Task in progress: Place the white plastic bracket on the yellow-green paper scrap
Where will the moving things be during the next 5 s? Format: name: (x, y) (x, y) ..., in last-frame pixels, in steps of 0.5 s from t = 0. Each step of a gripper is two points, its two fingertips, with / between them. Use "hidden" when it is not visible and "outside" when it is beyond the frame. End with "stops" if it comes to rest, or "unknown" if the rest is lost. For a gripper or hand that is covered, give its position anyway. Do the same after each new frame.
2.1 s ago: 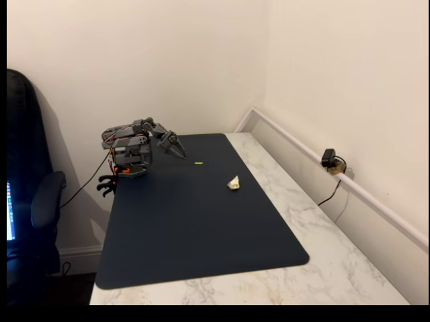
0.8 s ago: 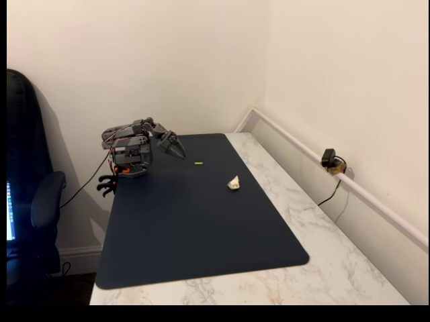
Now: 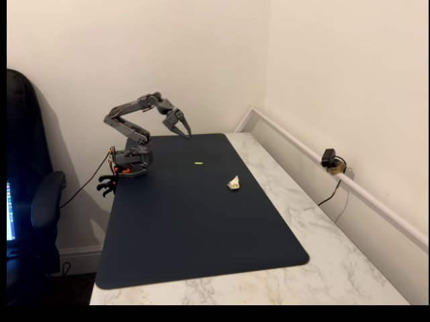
white plastic bracket: (234, 183) (234, 183) (234, 183) (234, 183) (234, 183) (234, 183) (232, 183) (231, 184) (230, 184) (225, 183) (225, 183)
grey robot gripper: (189, 139)/(191, 138) (208, 134)/(212, 131) (216, 145)/(224, 142) (220, 158)/(232, 154) (224, 172)/(239, 166) (222, 179)/(239, 174) (220, 184)/(237, 178) (217, 187)/(235, 181) (216, 187)/(233, 182) (213, 184)/(229, 180) (214, 177)/(234, 172)

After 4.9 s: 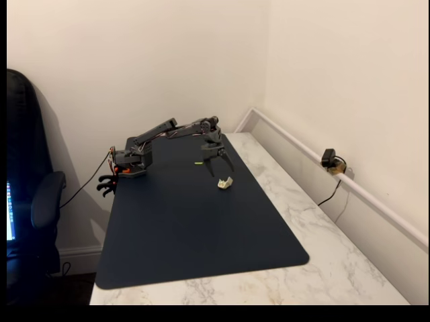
white plastic bracket: (225, 183) (225, 183) (225, 183) (224, 183) (220, 179) (220, 167) (213, 156) (203, 146) (201, 150) (199, 155) (197, 159)
grey robot gripper: (214, 176)/(234, 171) (216, 180)/(236, 174) (214, 185)/(234, 181) (214, 186)/(231, 181) (216, 183)/(226, 180) (215, 171)/(225, 168) (209, 160)/(219, 157) (199, 150)/(208, 148) (197, 154)/(206, 152) (195, 159)/(204, 156) (193, 161)/(204, 156)

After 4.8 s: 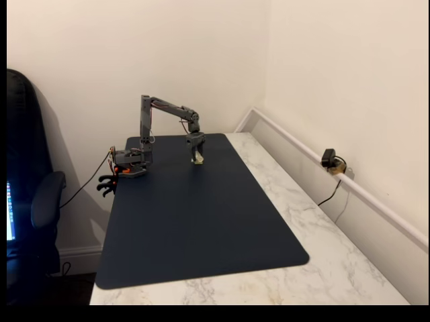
grey robot gripper: (194, 162)/(202, 159) (192, 160)/(207, 152) (197, 150)/(209, 144) (193, 152)/(198, 148) (190, 154)/(192, 153) (188, 157)/(189, 156) stops

